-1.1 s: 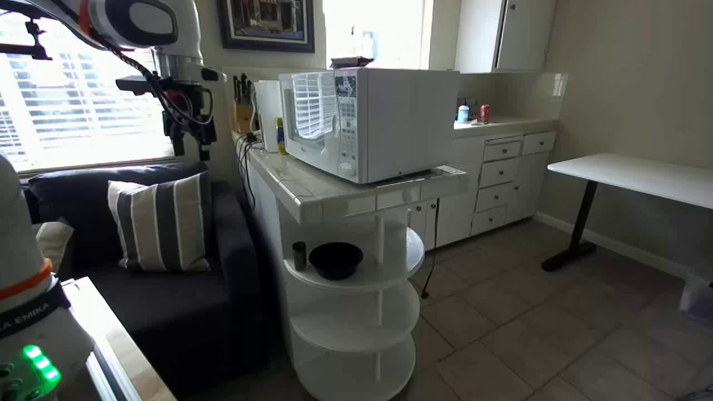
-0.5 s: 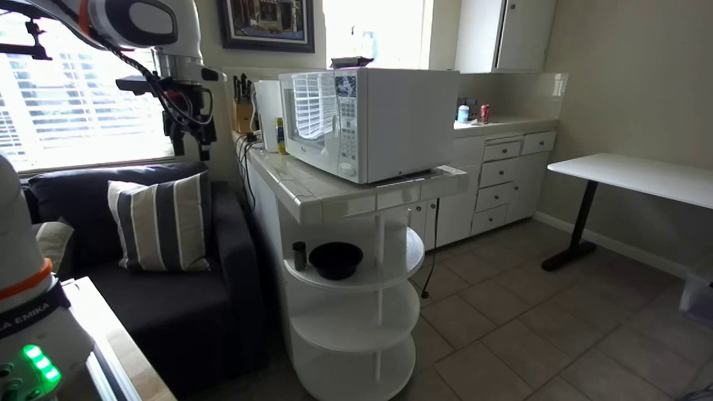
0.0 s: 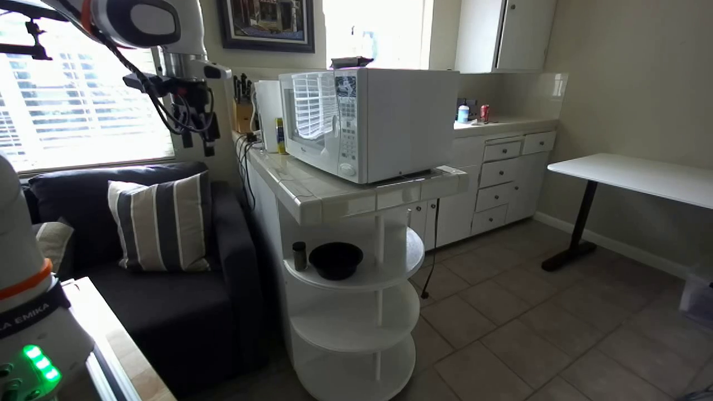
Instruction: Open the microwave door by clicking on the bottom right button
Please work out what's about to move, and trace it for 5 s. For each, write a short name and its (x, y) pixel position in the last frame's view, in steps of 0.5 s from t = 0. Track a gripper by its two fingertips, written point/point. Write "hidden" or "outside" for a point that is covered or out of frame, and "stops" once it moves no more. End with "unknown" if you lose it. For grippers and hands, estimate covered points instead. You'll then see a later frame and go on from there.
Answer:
gripper: (211, 156)/(190, 149) (223, 158)/(213, 143) (246, 152)/(245, 145) (266, 143)/(266, 143) (269, 140)/(269, 140) (297, 147)/(297, 146) (310, 164)/(310, 164) (329, 170)/(329, 170) (337, 168)/(337, 168) stops

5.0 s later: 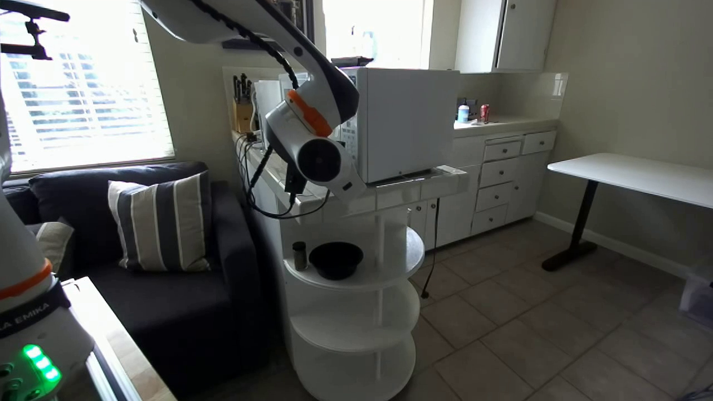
white microwave door: (308, 117) (308, 117) (308, 117) (306, 117) (304, 118) (301, 118) (285, 120) (262, 120) (235, 119) (223, 117) (221, 116)
gripper: (338, 169)/(338, 169) (340, 174)/(340, 174) (337, 172)/(337, 172) (337, 170)/(337, 169) (341, 171)/(341, 170) (344, 171)/(344, 170) (346, 170)/(346, 170) (326, 172)/(327, 171) (311, 166)/(311, 166) (289, 135)/(289, 134) (271, 106)/(268, 95)

